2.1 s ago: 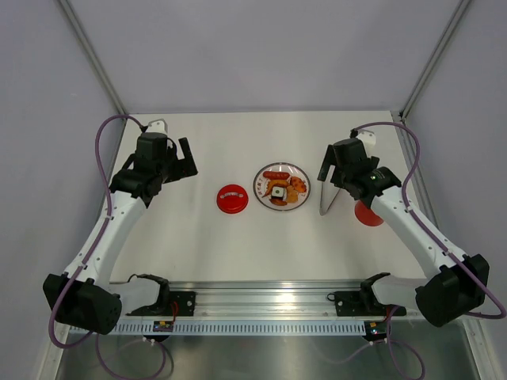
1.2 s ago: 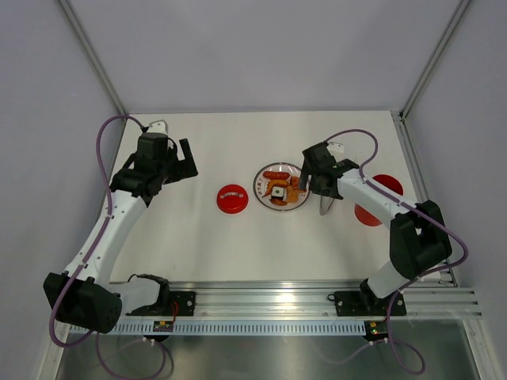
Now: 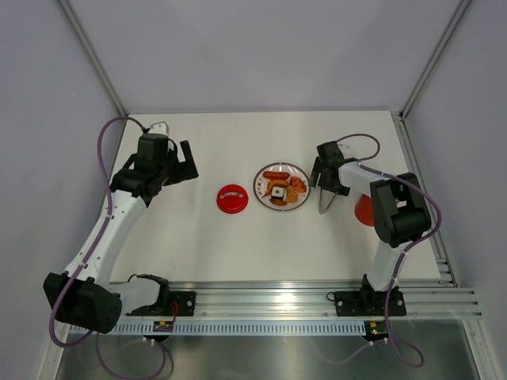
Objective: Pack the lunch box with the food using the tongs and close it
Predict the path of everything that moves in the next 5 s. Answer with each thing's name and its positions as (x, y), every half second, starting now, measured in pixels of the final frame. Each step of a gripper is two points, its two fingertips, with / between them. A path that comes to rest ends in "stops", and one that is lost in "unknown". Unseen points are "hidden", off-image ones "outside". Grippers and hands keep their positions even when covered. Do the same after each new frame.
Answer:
metal tongs: (330, 184) (330, 178) (331, 181) (329, 195) (327, 202) (324, 203) (317, 202) (310, 202) (307, 201) (305, 201) (303, 200)
robot's right gripper: (317, 186)/(339, 192) (327, 186)/(329, 187) (326, 183)/(329, 183) (323, 205)/(327, 205) (321, 208)/(329, 208) (319, 208)/(328, 208) (312, 204)/(322, 205) (305, 205)/(316, 205) (302, 205)/(315, 205) stops

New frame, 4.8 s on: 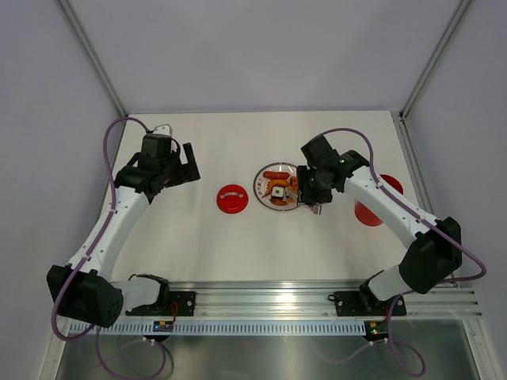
metal tongs: (303, 199) (303, 200) (302, 202) (301, 203) (302, 201) (304, 198) (304, 198) (305, 196) (321, 187) (355, 183) (369, 187)
orange fried food piece: (292, 196) (292, 196) (292, 193) (292, 192) (293, 190) (294, 186) (294, 186) (296, 184) (305, 169) hidden hidden
robot's left gripper: (169, 179)/(197, 172) (169, 179)/(197, 172) (169, 179)/(197, 172) (169, 179)/(197, 172) (170, 179)/(197, 172) (171, 179)/(199, 173) (185, 181)/(212, 177) (195, 184)/(222, 182) (197, 183)/(225, 182) (199, 183)/(226, 181) (203, 182)/(230, 181)
robot's right gripper: (298, 204)/(312, 204) (300, 204)/(313, 204) (298, 208)/(312, 207) (299, 208)/(309, 208) (300, 206)/(310, 205) (301, 202)/(311, 201) (301, 201)/(311, 201) (301, 202)/(311, 202) (315, 188)/(326, 188) (349, 182)/(361, 184) (361, 184)/(372, 189)

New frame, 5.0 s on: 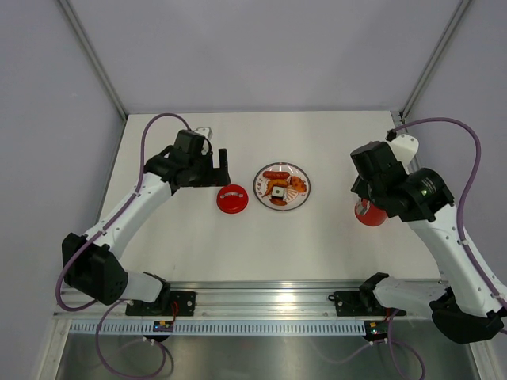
metal tongs: (369, 186) (374, 195) (377, 201) (375, 207) (375, 208) (375, 208) (374, 208) (373, 207) (373, 206) (376, 199) (371, 189)
robot's left gripper: (203, 182)/(230, 181) (204, 181)/(231, 180) (207, 182)/(233, 182) (208, 183)/(235, 183) (209, 183)/(235, 183) (209, 183)/(236, 184) (210, 184)/(236, 184) (210, 184)/(237, 185) (210, 184)/(237, 185) (212, 185)/(238, 186) (240, 195)/(266, 201)
robot's right gripper: (361, 183)/(372, 187) (366, 195)/(377, 200) (369, 205)/(379, 211) (367, 211)/(377, 217) (367, 211)/(378, 217) (367, 211)/(378, 217) (365, 210)/(378, 218) (364, 210)/(378, 218) (366, 210)/(377, 216) (373, 202)/(376, 204) (370, 188)/(374, 190)

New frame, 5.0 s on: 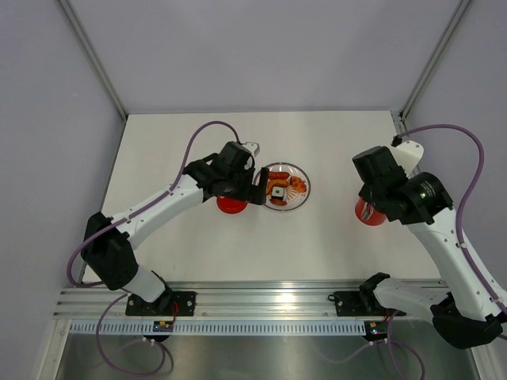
metal tongs: (372, 189) (359, 182) (390, 179) (394, 183) (368, 171) (339, 177) (334, 174) (329, 162) (325, 162) stops
robot's left gripper: (239, 194)/(265, 200) (242, 195)/(268, 201) (242, 195)/(268, 201) (240, 194)/(266, 200) (229, 189)/(256, 193) (198, 173)/(225, 170) (197, 177)/(224, 173) (197, 179)/(224, 176) (195, 182)/(222, 179) (195, 182)/(222, 180) (199, 185)/(225, 183)
robot's right gripper: (371, 189)/(374, 190) (357, 183)/(360, 184) (395, 186)/(399, 188) (399, 194)/(402, 196) (373, 175)/(376, 176) (331, 181)/(334, 181) (328, 180)/(331, 180) (327, 169)/(330, 169) (318, 159)/(337, 162) (340, 141)/(363, 146) (365, 182)/(384, 189)

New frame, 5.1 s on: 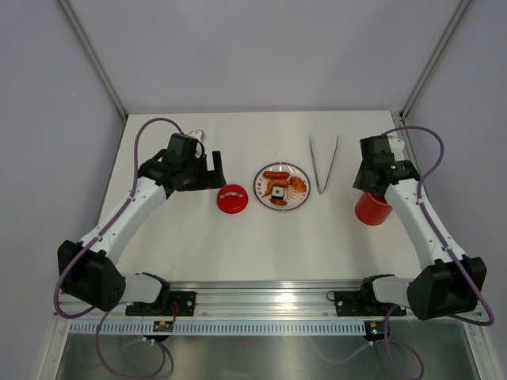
red cylindrical lunch box: (379, 200) (373, 203) (358, 214) (349, 216) (341, 217) (333, 218) stops
robot's right gripper: (364, 186)/(381, 192) (366, 192)/(369, 193) (350, 197)/(350, 197) (322, 207)/(322, 207) (312, 197)/(320, 198) (313, 184)/(327, 185) (315, 162)/(341, 165) (316, 174)/(338, 176) (319, 174)/(335, 175) (318, 171)/(339, 171) (326, 170)/(329, 170)

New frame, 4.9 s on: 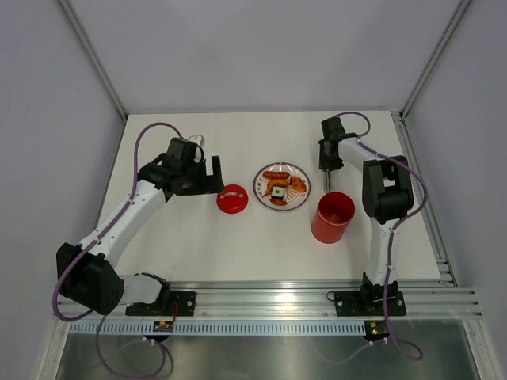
metal tongs: (326, 162) (327, 129) (315, 143) (318, 147) (319, 150) (340, 138) (370, 144) (372, 146) (371, 146) (364, 152) (357, 158)
orange fried food piece: (334, 218) (334, 218) (334, 218) (334, 218) (334, 218) (334, 218) (334, 218) (334, 218) hidden hidden (290, 230)
red cylindrical lunch box: (333, 218) (333, 218) (333, 218) (333, 218) (333, 218) (333, 218) (333, 218) (333, 218) (319, 229) (305, 230) (290, 230)
robot's left gripper: (197, 191)/(224, 188) (197, 192)/(224, 189) (198, 192)/(224, 189) (198, 191)/(224, 189) (206, 193)/(232, 192) (258, 200)/(285, 202) (298, 199)/(322, 202) (313, 207)/(326, 209) (306, 213)/(306, 213) (276, 213)/(276, 213) (275, 214)/(275, 214)
robot's right gripper: (324, 170)/(330, 170) (325, 140)/(328, 140) (313, 151)/(316, 151) (313, 157)/(321, 156) (315, 157)/(323, 156) (332, 144)/(340, 145) (365, 147)/(373, 149) (367, 151)/(375, 153) (365, 150)/(373, 152) (359, 152)/(367, 154) (351, 161)/(358, 164)

